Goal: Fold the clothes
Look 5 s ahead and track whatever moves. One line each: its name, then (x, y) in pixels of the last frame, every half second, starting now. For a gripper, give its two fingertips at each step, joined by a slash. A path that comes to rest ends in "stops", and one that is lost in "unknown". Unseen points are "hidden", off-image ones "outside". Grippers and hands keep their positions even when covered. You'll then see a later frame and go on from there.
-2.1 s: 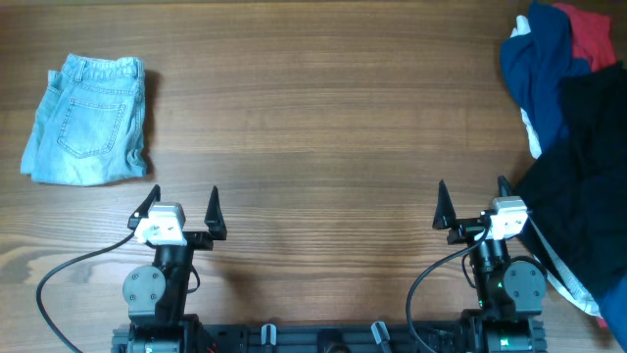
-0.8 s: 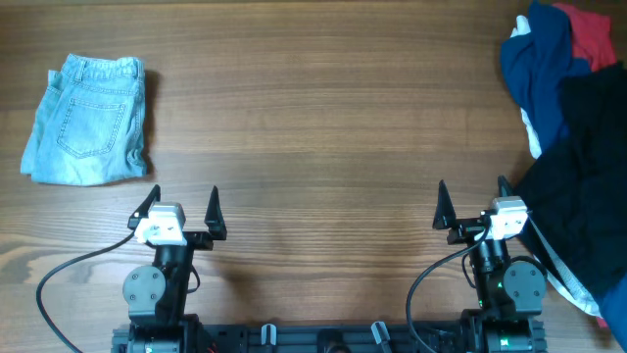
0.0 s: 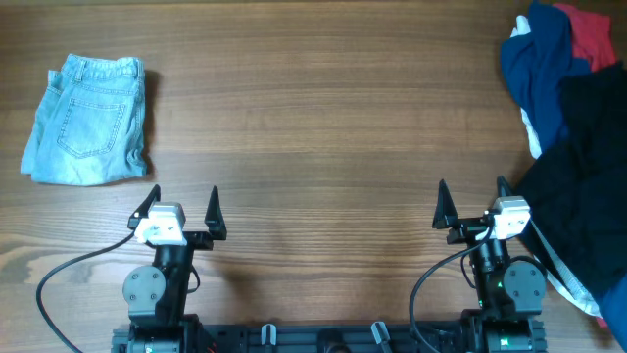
black shorts: (586, 186) (586, 186) (586, 186) (586, 186) (586, 186) (586, 186) (586, 186) (586, 185) (566, 168) (518, 147) (472, 151)
robot's left gripper: (162, 187)/(215, 189) (165, 185)/(216, 185) (168, 178)/(219, 173) (170, 169)/(221, 164) stops
robot's right gripper: (444, 182)/(497, 178) (448, 173)/(502, 170) (448, 144)/(502, 144) (476, 156)/(525, 179) (507, 182)/(542, 217) (506, 189)/(529, 211) (503, 187)/(521, 207) (509, 203)/(509, 203) (534, 128)/(535, 128) (400, 113)/(401, 113) (293, 104)/(301, 101)

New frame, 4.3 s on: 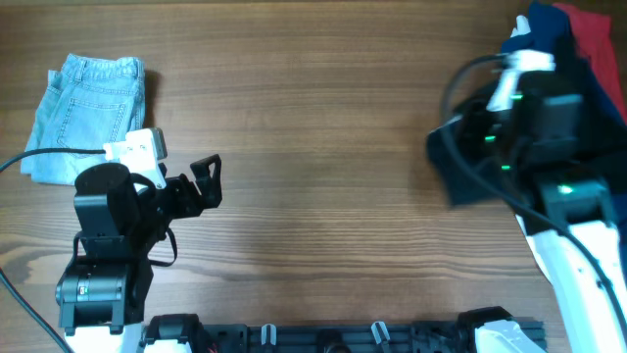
black shorts: (537, 145) (491, 150) (444, 154) (416, 157) (416, 157) (416, 157) (416, 157) (416, 157) (338, 143) (289, 136) (282, 135)
robot's left gripper: (171, 169)/(222, 163) (171, 169)/(222, 163) (171, 170)/(222, 165) (171, 172)/(222, 166) (172, 172)/(223, 166) (173, 161)/(223, 156) (227, 107)/(270, 108) (257, 112)/(275, 113) (224, 84)/(224, 84) (181, 152)/(221, 134) (215, 196)/(256, 180)
robot's right gripper: (461, 100)/(462, 100) (332, 114)/(332, 114) (290, 115)/(338, 106) (380, 127)/(438, 134) (416, 174)/(471, 196) (414, 182)/(467, 207) (410, 185)/(464, 209) (410, 185)/(463, 209) (409, 184)/(462, 208) (400, 174)/(454, 195) (391, 141)/(439, 160)

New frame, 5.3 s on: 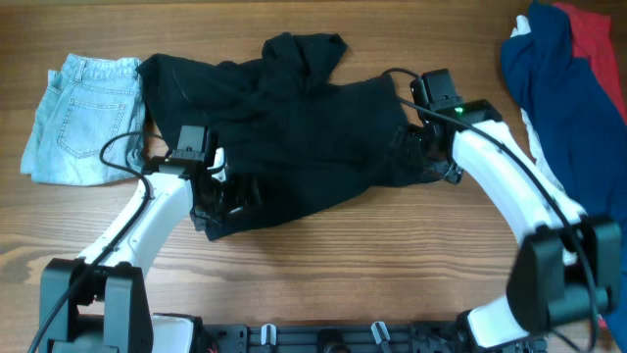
black shorts: (282, 135) (301, 145) (319, 154) (325, 157) (325, 157) (326, 156) (327, 152) (345, 153) (374, 162) (384, 169) (384, 168)
robot's left gripper: (220, 214)/(261, 198) (220, 224)/(260, 207) (220, 230)/(260, 213) (240, 239)/(279, 224) (261, 248)/(285, 237) (254, 255)/(292, 236) (273, 252)/(274, 251) (238, 181)/(238, 181) (214, 183)/(214, 183) (255, 173)/(267, 169) (286, 161)/(293, 159)
robot's right gripper: (395, 154)/(438, 171) (403, 171)/(419, 178) (466, 205)/(466, 205) (469, 193)/(469, 193) (469, 192)/(470, 192) (469, 192)/(470, 192) (468, 192)/(469, 192) (486, 155)/(487, 155) (523, 146)/(524, 146) (484, 149)/(484, 149) (483, 149)/(483, 149)

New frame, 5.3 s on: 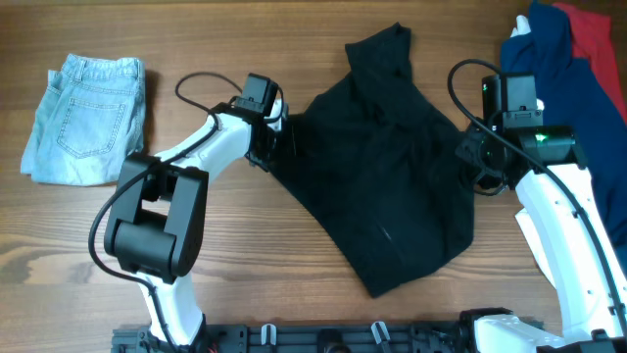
black shorts: (385, 166) (364, 153) (364, 153) (364, 153) (364, 153) (367, 149) (365, 139) (357, 143) stops
robot's left gripper: (284, 155)/(293, 153) (218, 92)/(229, 88) (256, 165)/(277, 160) (314, 239)/(337, 236) (311, 267)/(347, 259) (343, 253)/(343, 253) (319, 212)/(319, 212) (277, 166)/(277, 166) (270, 210)/(294, 203) (307, 261)/(340, 244) (317, 261)/(340, 245)
robot's right gripper: (482, 150)/(482, 150) (478, 147)/(478, 147) (477, 148)/(478, 149) (477, 148)/(478, 148) (477, 148)/(477, 148) (477, 147)/(477, 147) (476, 147)/(477, 147) (490, 129)/(491, 130) stops

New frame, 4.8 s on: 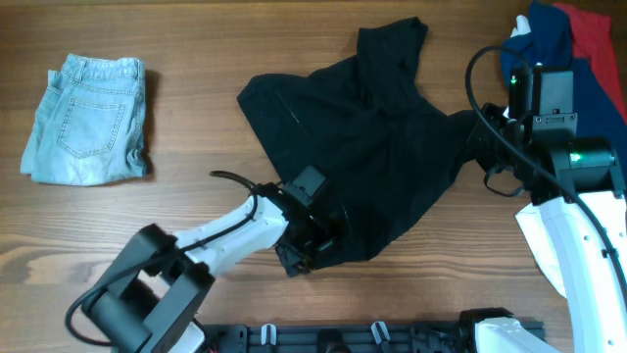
black shorts: (357, 143) (357, 143) (357, 128) (330, 160) (339, 167) (347, 160) (339, 154) (327, 147) (315, 140) stops
robot's left gripper: (306, 264)/(344, 241) (327, 250)/(327, 250) (289, 187)/(290, 187) (211, 144)/(211, 144) (195, 138)/(195, 138) (200, 136)/(201, 136) (222, 58)/(223, 58) (197, 83)/(240, 70) (214, 142)/(253, 130) (243, 166)/(259, 163) (248, 167)/(264, 164)
robot's right gripper: (488, 128)/(489, 128) (488, 128)/(489, 128) (490, 128)/(490, 128) (557, 120)/(558, 120) (615, 128)/(616, 128) outside (497, 28)/(497, 28) (430, 58)/(470, 68) (424, 129)/(467, 139) (396, 189)/(432, 196) (358, 233)/(393, 226)

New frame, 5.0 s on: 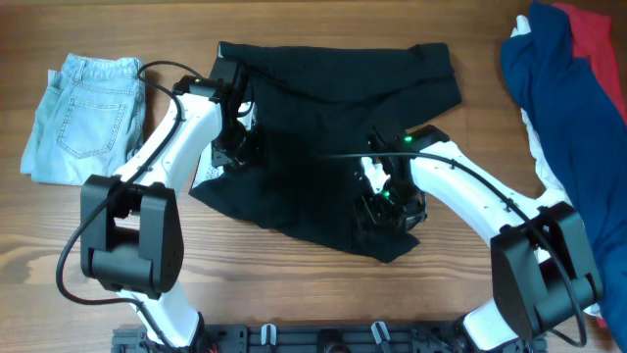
black shorts: (317, 142) (317, 142) (317, 142) (317, 142) (324, 148) (334, 162) (337, 169) (335, 169) (333, 169) (333, 169) (326, 169)
robot's left gripper: (248, 167)/(264, 164) (247, 167)/(265, 164) (247, 167)/(265, 164) (247, 165)/(266, 162) (255, 172)/(269, 169) (261, 176)/(271, 175) (262, 165)/(278, 161) (245, 135)/(275, 131) (238, 145)/(264, 143) (249, 155)/(257, 154) (251, 150)/(252, 150)
robot's right gripper: (358, 233)/(393, 226) (371, 196)/(414, 196) (387, 189)/(429, 194) (378, 203)/(403, 205) (401, 208)/(402, 208) (459, 197)/(459, 197) (475, 201)/(486, 206) (426, 187)/(440, 190) stops

